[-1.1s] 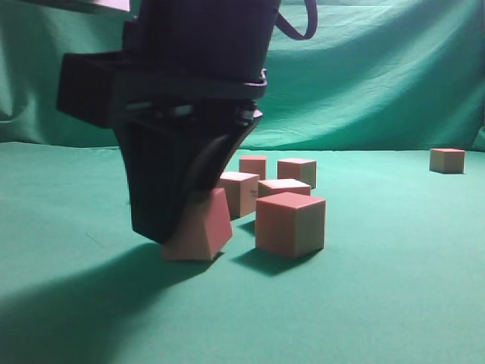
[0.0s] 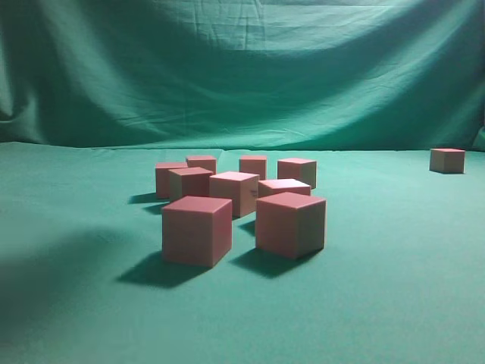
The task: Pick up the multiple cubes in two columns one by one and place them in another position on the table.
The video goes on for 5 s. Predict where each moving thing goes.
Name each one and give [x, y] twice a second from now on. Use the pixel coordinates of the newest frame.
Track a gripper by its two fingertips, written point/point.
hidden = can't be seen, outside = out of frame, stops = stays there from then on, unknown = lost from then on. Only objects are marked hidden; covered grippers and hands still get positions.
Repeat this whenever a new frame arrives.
pink cube: [447, 160] [447, 160] [447, 160] [447, 160] [400, 114] [341, 57] [266, 32] [140, 113] [110, 202] [108, 215] [111, 220]
black gripper: outside [417, 47]/[483, 39] [423, 136]/[477, 133] [430, 158]/[464, 154] outside outside outside [63, 149]/[127, 145] [79, 210]/[133, 200] [77, 223]/[131, 209] [39, 233]/[171, 200]

